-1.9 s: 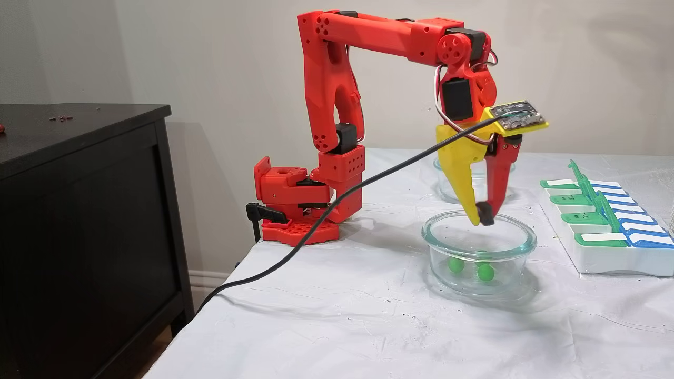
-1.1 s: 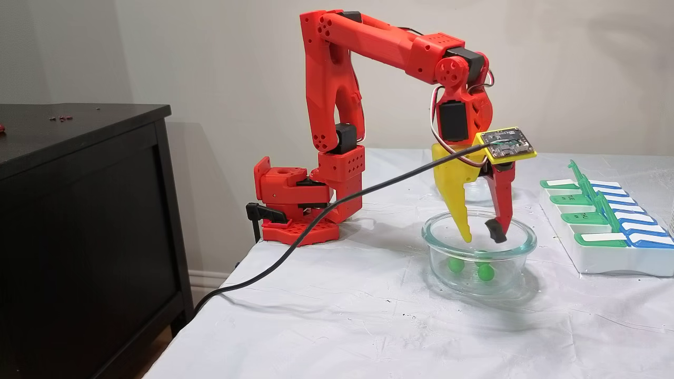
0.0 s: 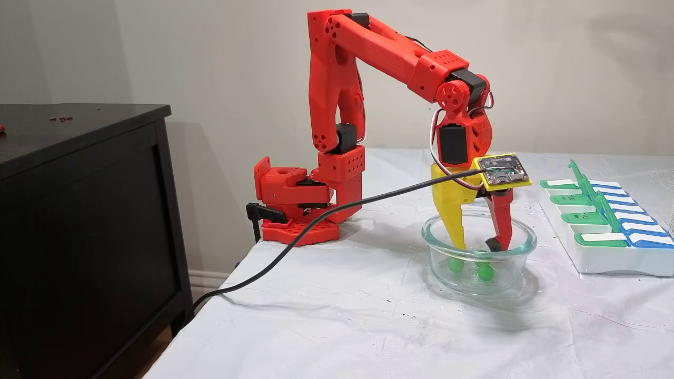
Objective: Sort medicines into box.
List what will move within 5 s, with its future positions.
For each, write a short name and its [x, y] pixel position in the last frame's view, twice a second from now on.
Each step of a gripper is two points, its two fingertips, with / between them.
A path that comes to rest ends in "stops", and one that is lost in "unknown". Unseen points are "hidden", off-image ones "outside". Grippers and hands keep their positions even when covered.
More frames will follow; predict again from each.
green ball: [480, 255] [476, 253] [471, 251] [465, 251] [464, 250] [460, 249] [465, 233] [498, 184] [537, 152] [535, 165] [542, 174]
red and yellow gripper: [463, 259]/[498, 256] [463, 259]/[495, 259] [460, 258]/[491, 260] [455, 255]/[483, 257] [451, 252]/[476, 254] [450, 251]/[470, 253] [456, 238]/[475, 238] [491, 194]/[509, 189] [532, 163]/[548, 154] [532, 175]/[547, 167] [539, 185]/[553, 176]

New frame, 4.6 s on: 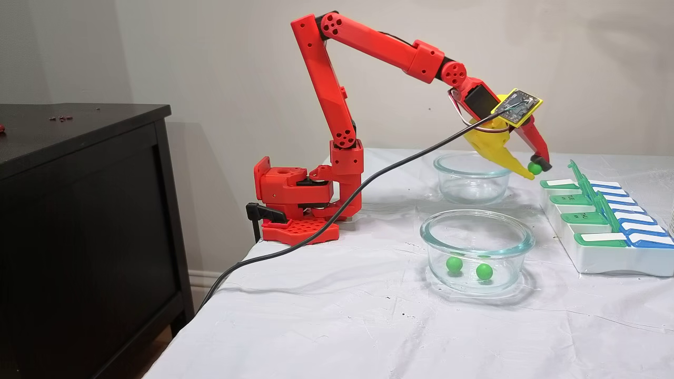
green ball: [535, 167] [543, 176] [552, 184] [556, 179] [569, 162] [562, 163] [555, 163] [551, 171] [549, 181] [551, 175] [556, 173]
red and yellow gripper: [532, 178]/[547, 169] [541, 187]/[555, 178] [550, 196]/[563, 186] [554, 190]/[568, 181] [568, 174]/[581, 163] [561, 174]/[574, 164] [554, 175]/[567, 164] [549, 182]/[562, 172] [546, 193]/[560, 183] [550, 186]/[563, 176] [555, 184]/[568, 173]

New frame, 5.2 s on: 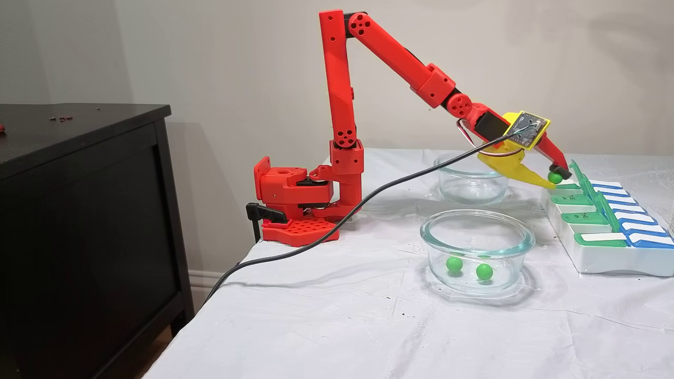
red and yellow gripper: [554, 188]/[568, 177] [556, 191]/[572, 178] [551, 190]/[566, 178] [529, 166]/[538, 160] [498, 182]/[506, 179] [465, 211]/[477, 211] [456, 229]/[481, 228] [445, 235]/[471, 234] [441, 244]/[467, 241] [444, 258]/[476, 251] [448, 266]/[478, 255]

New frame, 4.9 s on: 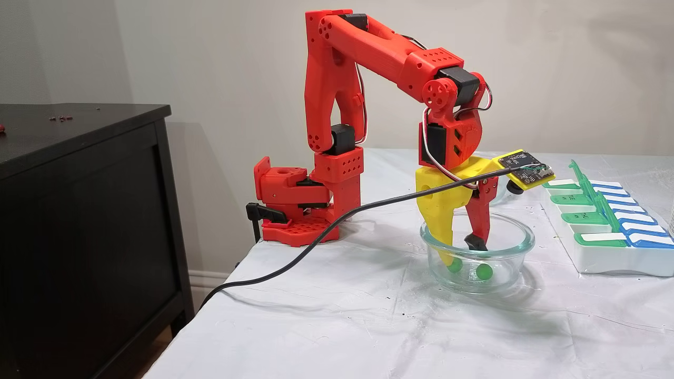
green ball: [454, 264] [456, 264] [457, 264] [458, 264] [459, 264] [460, 264] [460, 264] [497, 220] [535, 177] [556, 167] [550, 177]
red and yellow gripper: [449, 265]/[478, 255] [448, 266]/[476, 256] [448, 268]/[474, 257] [449, 269]/[473, 258] [451, 271]/[472, 262] [453, 273]/[470, 267] [455, 274]/[470, 270] [493, 231]/[508, 224] [531, 189]/[547, 178] [553, 178]/[569, 168] [547, 188]/[562, 179]

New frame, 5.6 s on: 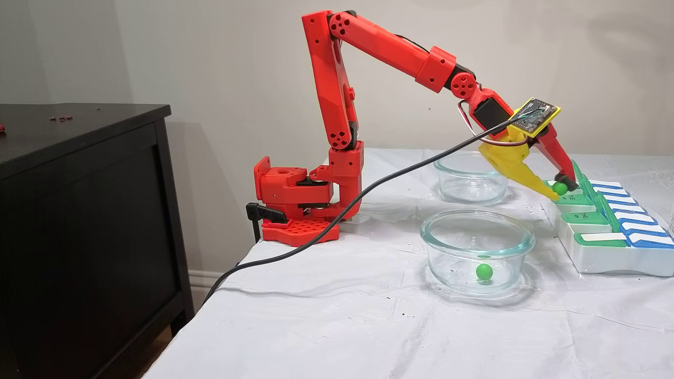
green ball: [559, 188] [572, 185] [562, 194] [567, 199] [568, 200] hidden hidden hidden hidden hidden hidden
red and yellow gripper: [557, 200]/[573, 189] [570, 197]/[584, 185] [559, 205]/[575, 195] [565, 211]/[580, 201] [567, 212]/[581, 201] [566, 210]/[583, 197] [555, 205]/[569, 195] [524, 192]/[532, 188] [487, 206]/[495, 203] [470, 237]/[496, 235] [463, 253]/[496, 251]

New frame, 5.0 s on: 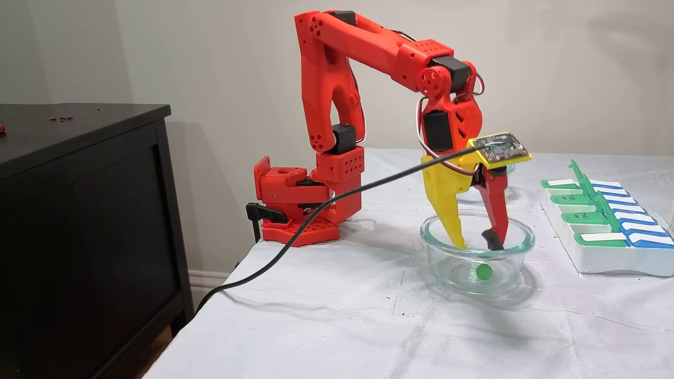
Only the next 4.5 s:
green ball: [484, 272] [484, 272] [484, 272] [482, 272] [480, 273] [478, 274] [475, 274] [476, 274] [478, 275] [482, 254]
red and yellow gripper: [463, 253]/[496, 251] [467, 253]/[507, 249] [465, 272]/[501, 268] [467, 276]/[499, 273] [468, 281]/[498, 278] [468, 284]/[495, 282] [463, 281]/[489, 280] [464, 281]/[490, 280] [467, 283]/[491, 281] [472, 263]/[493, 260]

